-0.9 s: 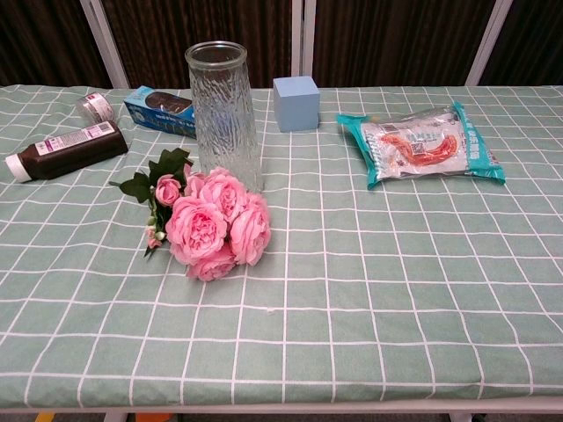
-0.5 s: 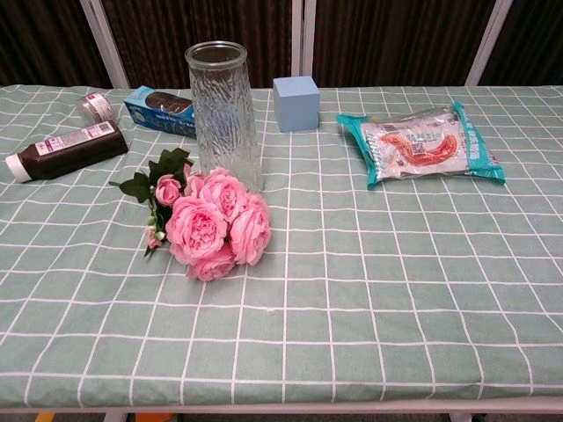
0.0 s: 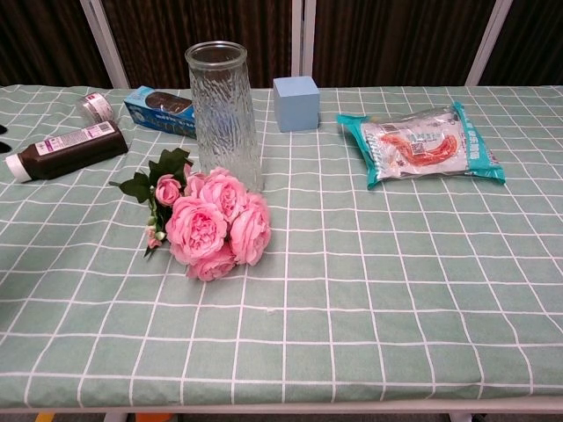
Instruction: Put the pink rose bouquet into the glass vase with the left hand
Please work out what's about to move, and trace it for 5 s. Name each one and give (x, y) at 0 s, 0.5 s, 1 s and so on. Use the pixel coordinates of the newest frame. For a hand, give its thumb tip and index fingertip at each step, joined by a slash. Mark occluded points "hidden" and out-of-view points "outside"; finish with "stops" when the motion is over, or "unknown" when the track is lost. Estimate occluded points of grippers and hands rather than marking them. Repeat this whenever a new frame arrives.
pink rose bouquet: (199, 216) (199, 216) (199, 216) (199, 216) (201, 217) (194, 227) (176, 236) (123, 188) (22, 63) hidden hidden
left robot hand: (0, 277)/(11, 149) (44, 280)/(129, 165) (84, 257)/(163, 158) (116, 253)/(193, 163) (137, 256)/(212, 172) (143, 263)/(206, 185) (136, 257)/(188, 191) (89, 208)/(128, 138) outside outside outside

